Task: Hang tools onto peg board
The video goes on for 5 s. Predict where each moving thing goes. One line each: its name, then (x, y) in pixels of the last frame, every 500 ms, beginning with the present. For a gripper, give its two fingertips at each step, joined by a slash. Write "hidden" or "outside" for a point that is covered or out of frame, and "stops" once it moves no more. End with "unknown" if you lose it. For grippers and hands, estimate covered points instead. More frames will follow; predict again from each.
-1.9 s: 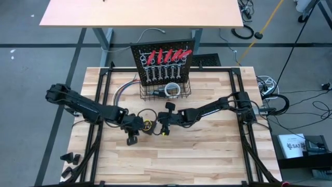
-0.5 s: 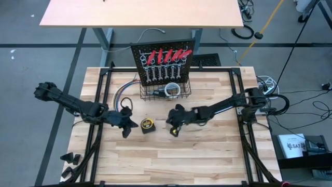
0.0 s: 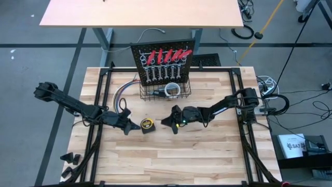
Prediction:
robot's left gripper: (140, 128)/(141, 129) (139, 130)/(141, 131) (142, 131)/(145, 132) (144, 131)/(147, 132) (145, 131)/(147, 133) (143, 132)/(146, 133) (143, 134)/(147, 135) (138, 133)/(142, 135) (136, 128)/(140, 130) (135, 126)/(139, 128) (136, 121)/(140, 123)
robot's right gripper: (161, 122)/(161, 121) (157, 126)/(160, 123) (151, 130)/(155, 127) (150, 131)/(154, 128) (150, 130)/(151, 129) (150, 131)/(151, 130) (151, 133)/(154, 130) (151, 134)/(154, 131) (149, 129)/(152, 127) stops

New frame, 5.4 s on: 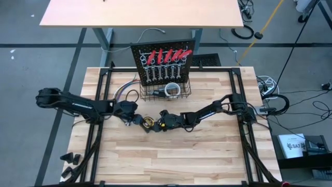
yellow and black tape measure: (147, 125) (148, 128) (150, 131) (151, 135) (150, 140) (150, 140) (150, 140) (150, 141) (150, 141) (150, 142) (152, 145)
robot's left gripper: (141, 120)/(145, 122) (147, 124)/(150, 125) (143, 130)/(146, 131) (151, 124)/(152, 124) (141, 129)/(142, 131) (137, 143)/(138, 146) (139, 146)/(139, 149) (142, 146)/(142, 149) stops
robot's right gripper: (148, 128)/(153, 127) (149, 129)/(153, 128) (148, 126)/(153, 125) (146, 120)/(150, 118) (147, 131)/(150, 128) (150, 127)/(154, 124) (152, 130)/(156, 128) (155, 135)/(160, 132) (154, 132)/(159, 131) (155, 137)/(159, 135) (152, 143)/(156, 141)

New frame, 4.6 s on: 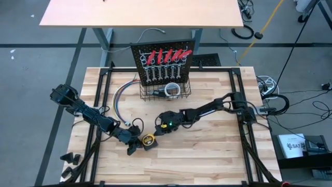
yellow and black tape measure: (149, 142) (152, 145) (154, 148) (155, 148) (155, 148) (155, 149) (157, 144) (162, 132) (166, 129) (164, 130) (162, 130)
robot's left gripper: (143, 144)/(143, 148) (143, 144)/(143, 148) (142, 152)/(141, 156) (149, 152)/(149, 156) (151, 149)/(151, 153) (153, 147)/(153, 151) (151, 149)/(151, 153) (145, 141)/(145, 145) (155, 129)/(155, 136) (160, 124)/(161, 136) (161, 125)/(161, 137)
robot's right gripper: (154, 138)/(159, 137) (152, 143)/(156, 141) (154, 143)/(159, 140) (157, 150)/(162, 146) (152, 147)/(156, 143) (153, 150)/(157, 145) (153, 150)/(156, 145) (162, 139)/(163, 131) (168, 132)/(169, 124) (166, 133)/(166, 125) (163, 134)/(164, 125)

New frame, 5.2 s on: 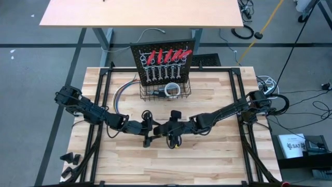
yellow and black tape measure: (161, 130) (161, 129) (161, 128) (153, 119) (149, 108) (155, 96) (156, 96) (155, 93) (153, 100) stops
robot's left gripper: (161, 125)/(162, 137) (161, 126)/(162, 134) (160, 125)/(161, 133) (151, 132)/(147, 140) (150, 104)/(148, 111) (155, 97)/(155, 103) (155, 96)/(156, 101) (153, 90)/(153, 96) (152, 98)/(152, 104) stops
robot's right gripper: (162, 133)/(163, 125) (162, 134)/(163, 125) (163, 132)/(166, 118) (185, 112)/(190, 101) (189, 108)/(195, 99) (188, 105)/(194, 96) (187, 104)/(194, 96) (186, 103)/(193, 95) stops

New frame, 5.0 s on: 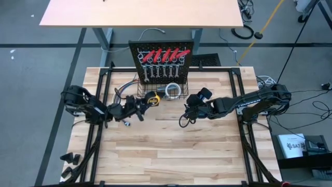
yellow and black tape measure: (153, 99) (153, 98) (154, 98) (154, 100) (149, 126) (156, 125) (159, 115) (160, 108) (160, 105) (160, 103) (160, 99)
robot's left gripper: (150, 99)/(152, 104) (150, 97)/(153, 101) (151, 97)/(153, 101) (152, 100)/(154, 104) (153, 123)/(148, 130) (155, 120)/(152, 127) (159, 115)/(158, 123) (159, 101)/(161, 109) (160, 99)/(162, 107) (160, 100)/(162, 107) (156, 95)/(161, 108)
robot's right gripper: (185, 104)/(191, 95) (184, 104)/(191, 95) (184, 104)/(191, 95) (169, 115)/(171, 103) (164, 121)/(166, 111) (162, 131)/(163, 121) (163, 117)/(164, 106) (163, 110)/(162, 98) (162, 109)/(161, 98) (162, 106)/(161, 98) (161, 103)/(161, 95)

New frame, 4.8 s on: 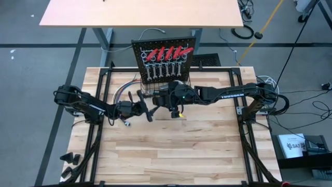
yellow and black tape measure: (160, 101) (160, 94) (157, 96) stops
robot's left gripper: (158, 96)/(161, 105) (150, 97)/(155, 110) (123, 77)/(132, 90) (113, 75)/(123, 87) (114, 75)/(124, 87) (114, 76)/(124, 87) (125, 75)/(133, 87) (132, 59)/(139, 70) (138, 55)/(141, 67) (141, 56)/(143, 66) (143, 58)/(144, 67)
robot's right gripper: (161, 104)/(161, 96) (163, 99)/(162, 91) (158, 98)/(157, 91) stops

